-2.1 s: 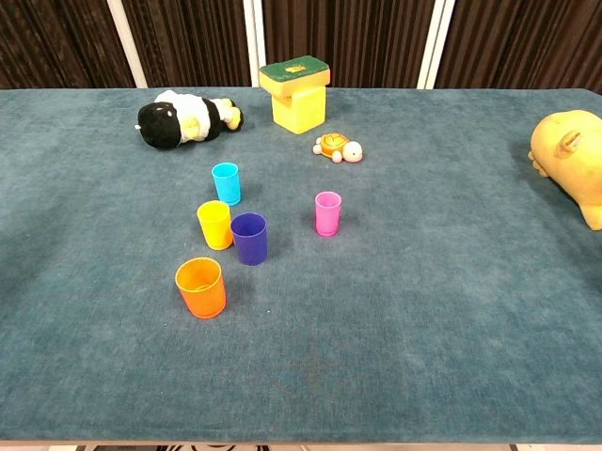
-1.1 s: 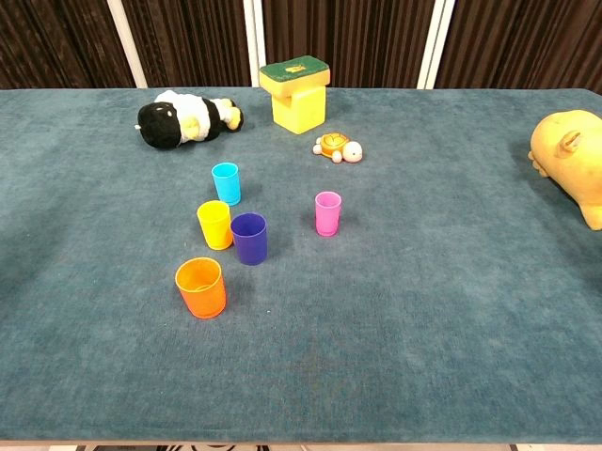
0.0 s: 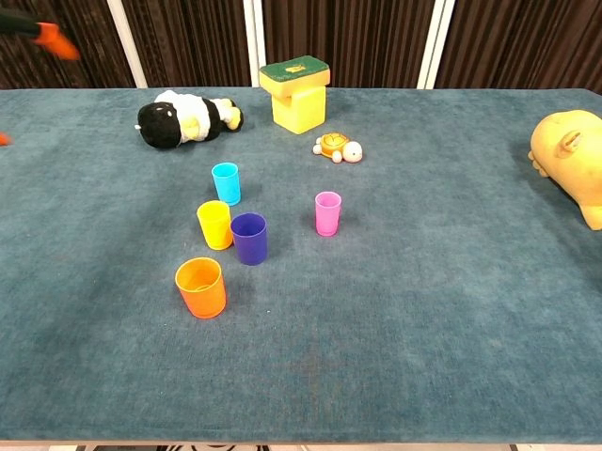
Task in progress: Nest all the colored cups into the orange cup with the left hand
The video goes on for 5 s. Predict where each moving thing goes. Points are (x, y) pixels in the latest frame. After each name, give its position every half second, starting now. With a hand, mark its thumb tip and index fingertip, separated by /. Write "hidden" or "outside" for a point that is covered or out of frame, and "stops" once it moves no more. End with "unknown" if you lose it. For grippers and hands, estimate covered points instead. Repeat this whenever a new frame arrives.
dark blue cup: (249, 239) (249, 239) (249, 239) (249, 239) (249, 239) (249, 239) (248, 240) (256, 213) (230, 200) (175, 209) (174, 234)
left robot hand: (8, 141)/(76, 56) (134, 169)/(201, 101) (181, 207)/(244, 147) (188, 234)/(246, 180) (210, 245)/(257, 201) (232, 248)/(269, 214) (234, 248)/(263, 220) (244, 221)/(271, 192) (213, 207)/(246, 179) (153, 215)/(196, 189) (153, 240)/(197, 215)

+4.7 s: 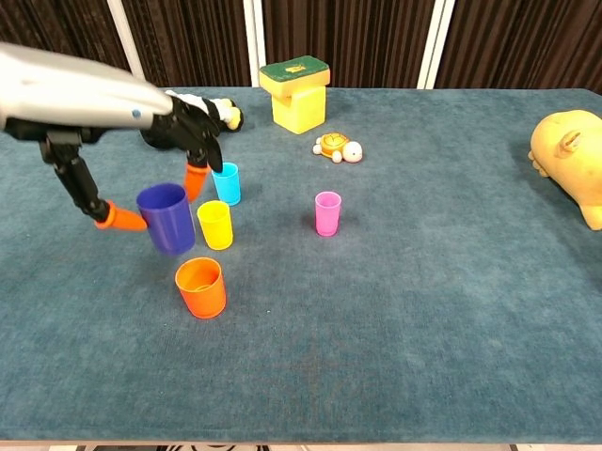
dark blue cup: (167, 218) (179, 244) (193, 266) (200, 280) stops
yellow cup: (215, 225) (215, 225) (215, 225) (215, 225) (215, 225) (215, 225) (215, 225) (215, 225) (215, 225) (214, 225) (242, 169)
left robot hand: (145, 225)/(190, 198) (159, 251)/(201, 225) (171, 261)/(222, 231) (177, 246)/(249, 189) (176, 210)/(250, 142) (183, 199)/(234, 153) (184, 217)/(225, 182) (195, 222)/(228, 194) (203, 227)/(237, 199) (202, 225)/(227, 204) (229, 170)/(254, 145)

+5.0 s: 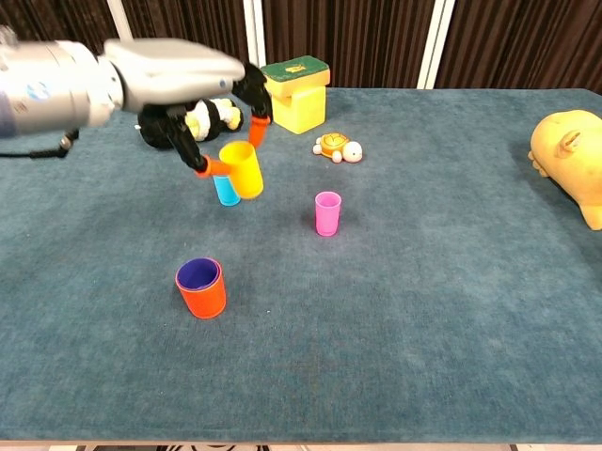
yellow cup: (242, 169) (201, 206) (168, 241) (189, 253) (205, 279) (207, 285) stops
left robot hand: (229, 170)/(254, 145) (184, 206)/(216, 180) (147, 241)/(185, 216) (168, 254)/(206, 230) (173, 261)/(227, 234) (176, 206)/(239, 153) (186, 161)/(241, 103) (198, 171)/(236, 131) (203, 190)/(236, 155) (209, 197)/(236, 168) (217, 193)/(237, 171)

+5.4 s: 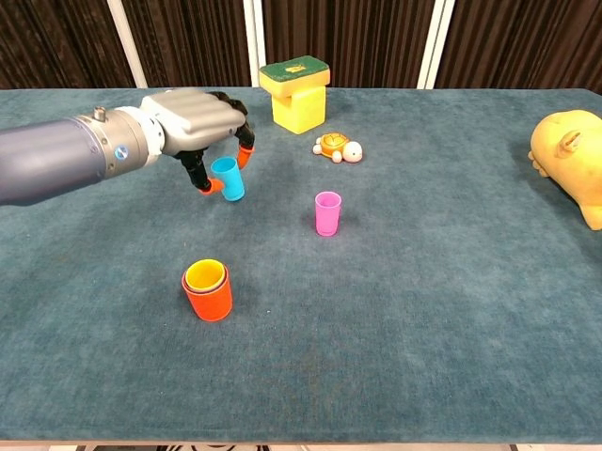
light blue cup: (229, 179) (236, 154) (183, 182) (183, 235) (200, 254) (205, 268) (206, 283) stops
left robot hand: (222, 185)/(240, 166) (227, 161)/(250, 140) (167, 187)/(201, 165) (166, 240)/(204, 220) (183, 261)/(221, 243) (187, 254)/(247, 221) (192, 239)/(275, 188) (255, 187)/(314, 133) (296, 188)/(334, 143) (306, 211)/(339, 172) (313, 221)/(338, 191)

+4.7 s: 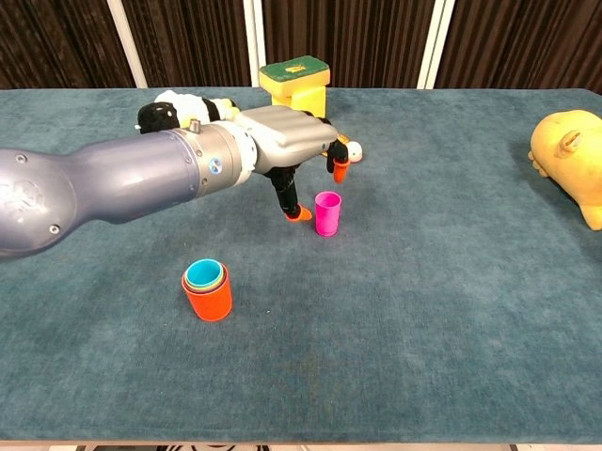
pink cup: (327, 213) (327, 214) (325, 214) (336, 178) (246, 159) (193, 196) (179, 253) (199, 244) (200, 253) (204, 276) (206, 281)
left robot hand: (309, 216)/(339, 180) (315, 225)/(337, 197) (318, 223)/(336, 199) (328, 185)/(347, 160) (231, 163)/(260, 141) (175, 200)/(208, 180) (163, 257)/(193, 239) (183, 250)/(214, 230) (184, 258)/(214, 239) (174, 235)/(257, 164) (92, 181)/(159, 86)

